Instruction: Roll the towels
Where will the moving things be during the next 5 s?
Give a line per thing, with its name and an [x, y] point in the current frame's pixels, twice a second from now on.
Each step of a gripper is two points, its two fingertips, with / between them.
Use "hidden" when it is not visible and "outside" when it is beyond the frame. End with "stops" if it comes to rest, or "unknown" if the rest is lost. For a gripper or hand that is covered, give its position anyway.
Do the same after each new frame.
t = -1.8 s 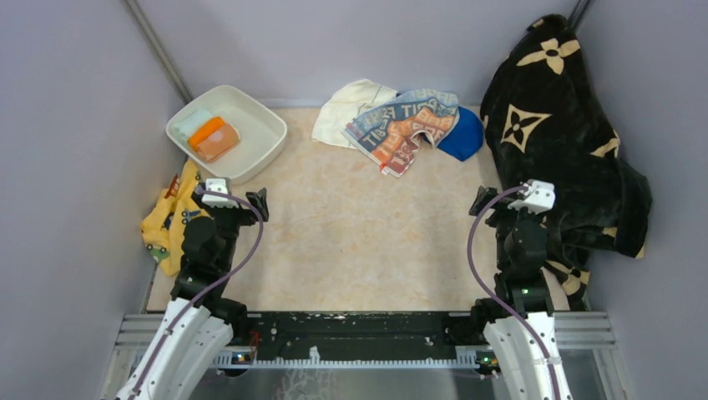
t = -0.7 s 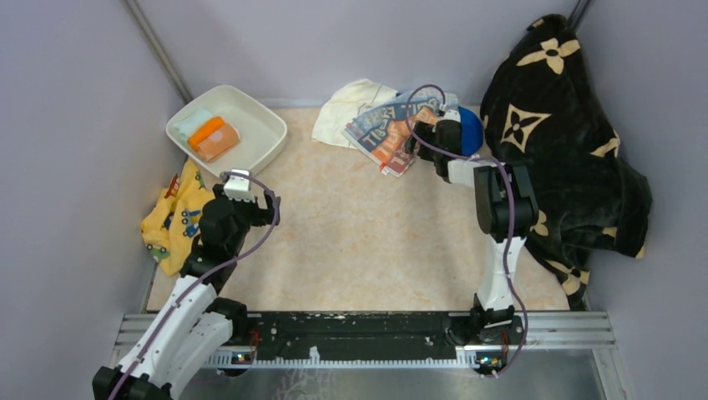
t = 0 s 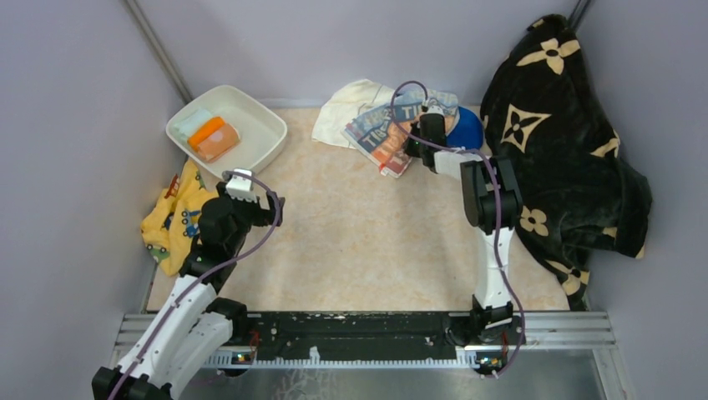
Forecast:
orange and blue lettered towel: [399, 127] [379, 159] [358, 208] [349, 229] [352, 227] [367, 219] [371, 218] stops
robot's left gripper: [253, 192]/[283, 198] [258, 191]/[287, 197] [264, 200]/[292, 201] [295, 232]/[316, 229] [321, 253]/[328, 252] [304, 234]/[314, 232] [285, 230]/[303, 226] [284, 238]/[300, 235] [282, 243]/[297, 240] [282, 239]/[293, 237] [290, 240]/[291, 240]
robot's right gripper: [403, 145]/[404, 145] [387, 113]/[388, 114] [334, 192]/[350, 188] [356, 244]/[368, 239] [372, 249]/[384, 247] [427, 218]/[441, 222] [439, 226]/[455, 230] [445, 246]/[456, 249] [449, 249]/[450, 249] stops

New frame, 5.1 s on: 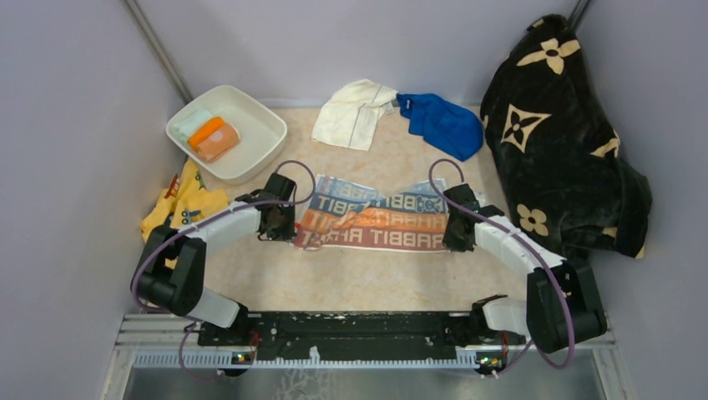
orange and blue lettered towel: [374, 218] [366, 200] [358, 183] [361, 218] [367, 215] [368, 219] [368, 223] [368, 225] [368, 224] [366, 221] [365, 219]
robot's left gripper: [290, 239]/[290, 239] [269, 149]/[269, 149] [242, 164]/[242, 164] [260, 191]/[260, 191] [284, 176]/[284, 176] [277, 207]/[277, 207] [280, 237]/[280, 237] [278, 238]/[283, 235] [282, 201]/[289, 199] [296, 205]/[298, 204] [285, 195]/[298, 191]
robot's right gripper: [451, 247]/[453, 247] [473, 157]/[474, 158] [474, 169]/[475, 169] [461, 197]/[462, 197] [454, 176]/[455, 177] [459, 204]/[460, 205] [459, 243]/[459, 243] [456, 241]/[465, 245] [445, 205]/[457, 209] [441, 204]/[449, 208] [448, 197]/[460, 201]

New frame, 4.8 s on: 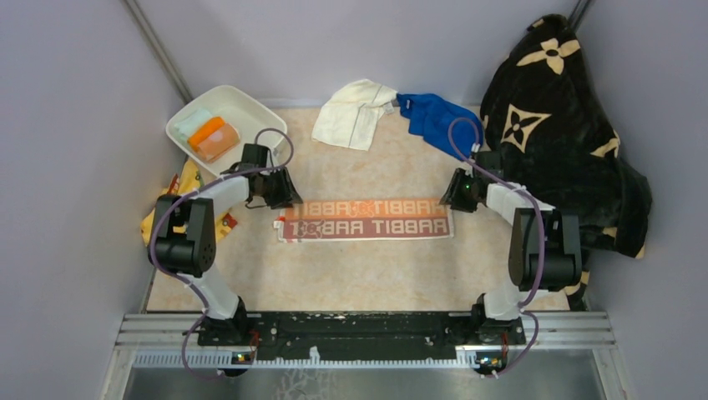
orange and blue lettered towel: [365, 219] [365, 219] [365, 219] [366, 219] [375, 218] [401, 216] [376, 217] [368, 218] [366, 218] stops
robot's left gripper: [292, 204]/[301, 200] [275, 199]/[291, 195] [269, 210]/[286, 207] [266, 210]/[284, 207] [268, 212]/[286, 208] [291, 217]/[304, 212] [309, 222]/[318, 217] [320, 224]/[323, 223] [323, 227]/[324, 226] [322, 227]/[324, 226] [316, 226]/[320, 224]
robot's right gripper: [442, 202]/[452, 206] [444, 211]/[456, 214] [441, 219]/[452, 220] [442, 218]/[455, 220] [450, 218]/[451, 219] [474, 194]/[475, 194] [391, 197]/[392, 197] [350, 205]/[351, 205] [336, 215]/[337, 215] [327, 217]/[330, 217] [327, 221]/[340, 221]

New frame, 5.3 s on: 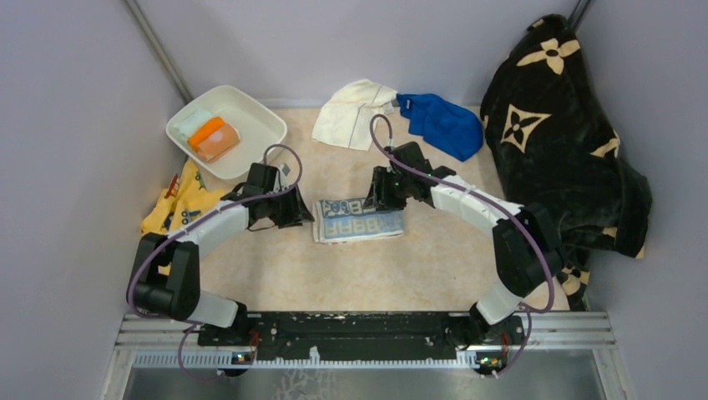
robot's left gripper: [303, 222]/[314, 219] [311, 223]/[324, 219] [313, 227]/[326, 222] [336, 205]/[342, 203] [325, 217]/[329, 215] [329, 179]/[343, 177] [311, 217]/[327, 212] [340, 203]/[349, 199] [325, 182]/[340, 178] [287, 212]/[305, 204] [285, 242]/[302, 230]
robot's right gripper: [364, 207]/[375, 208] [386, 219]/[396, 222] [401, 216]/[409, 220] [386, 188]/[393, 192] [394, 200]/[400, 205] [376, 243]/[385, 246] [384, 225]/[396, 225] [378, 246]/[385, 246] [364, 239]/[377, 235] [365, 259]/[373, 247] [355, 260]/[361, 250]

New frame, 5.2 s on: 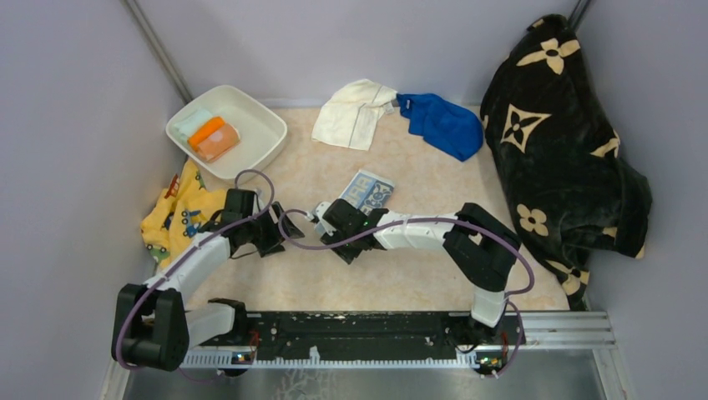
robot's left gripper: [285, 247]/[302, 234] [289, 245]/[305, 231] [297, 245]/[312, 231] [307, 241]/[321, 227] [314, 230]/[317, 227] [305, 228]/[317, 219] [300, 237]/[314, 226] [309, 240]/[322, 230] [317, 232]/[323, 227] stops
robot's right gripper: [342, 256]/[350, 246] [338, 250]/[347, 239] [340, 248]/[342, 245] [337, 247]/[338, 247] [335, 250]/[336, 249] [337, 251]/[337, 250] [339, 244]/[340, 244] [341, 246]/[342, 246] [343, 240]/[347, 240] [328, 246]/[334, 240] [335, 246]/[341, 239]

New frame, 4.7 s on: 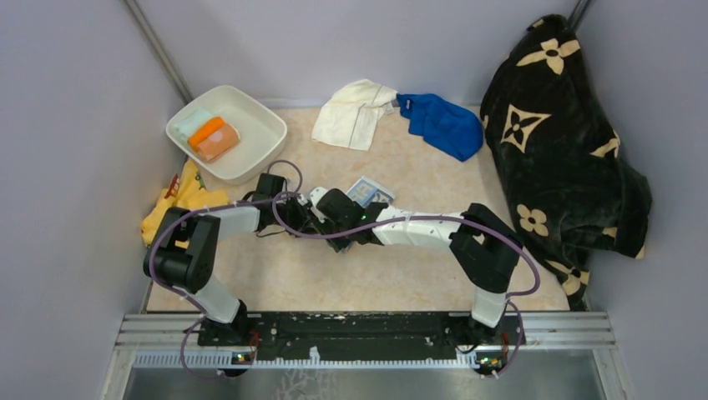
orange and blue lettered towel: [353, 214] [353, 214] [350, 217] [347, 220] [345, 224] [348, 223] [347, 226] [343, 227] [339, 228] stops
robot's left gripper: [319, 231]/[324, 226] [319, 231]/[325, 226] [319, 231]/[325, 226] [299, 236]/[313, 225] [300, 245]/[314, 233] [311, 236]/[320, 228] [316, 234]/[324, 227] [317, 234]/[324, 227] [317, 234]/[325, 227] [305, 237]/[320, 225] [296, 249]/[312, 236]
robot's right gripper: [330, 243]/[336, 236] [336, 248]/[342, 241] [339, 245]/[343, 241] [333, 248]/[334, 248] [333, 251]/[334, 251] [337, 249]/[338, 249] [338, 238]/[345, 236] [330, 252]/[337, 244] [338, 248]/[345, 240] [331, 251]/[332, 250] [327, 253]/[328, 253]

